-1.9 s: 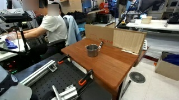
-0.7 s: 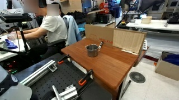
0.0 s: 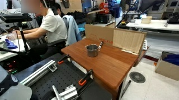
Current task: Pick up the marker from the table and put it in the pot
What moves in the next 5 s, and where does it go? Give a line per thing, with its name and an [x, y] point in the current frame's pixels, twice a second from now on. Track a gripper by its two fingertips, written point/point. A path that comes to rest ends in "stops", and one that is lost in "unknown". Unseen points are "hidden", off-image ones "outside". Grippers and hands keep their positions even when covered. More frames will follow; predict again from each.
gripper: [67, 8]/[57, 14] [85, 14]/[74, 20] [97, 25]/[85, 27] [103, 30]/[92, 29] [105, 36]/[95, 35] [107, 44]/[98, 41] [107, 45]/[98, 42] [106, 46]/[98, 44] [105, 47]/[99, 45] [102, 46]/[100, 46] [102, 46]/[100, 45]

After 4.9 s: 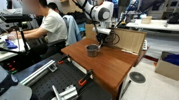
white marker with black cap: [101, 45] [102, 45] [102, 46] [102, 46] [102, 46] [102, 46] [103, 46] [103, 45] [103, 44] [103, 43] [99, 40]
gripper: [102, 46]/[100, 46] [102, 44]/[100, 43] [102, 41]/[99, 41] [105, 46]/[97, 44] [106, 46]/[97, 44] [109, 48]/[100, 46] [108, 49]/[101, 48] [106, 48]/[103, 48] [106, 48]/[104, 48] [104, 45]/[102, 45] [102, 39]/[100, 39]

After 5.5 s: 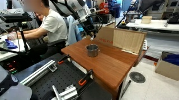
white marker with black cap: [93, 37] [92, 38] [91, 41] [92, 42] [94, 42] [94, 43] [94, 46] [94, 47] stops
gripper: [96, 38]/[93, 38] [94, 39]/[92, 40] [93, 43]/[91, 43] [93, 44]/[92, 44] [95, 44]/[94, 45] [95, 45]/[94, 45] [96, 47]/[95, 47] [98, 46]/[95, 47] [98, 44]/[94, 46] [98, 36]/[95, 38] [97, 28]/[94, 31]

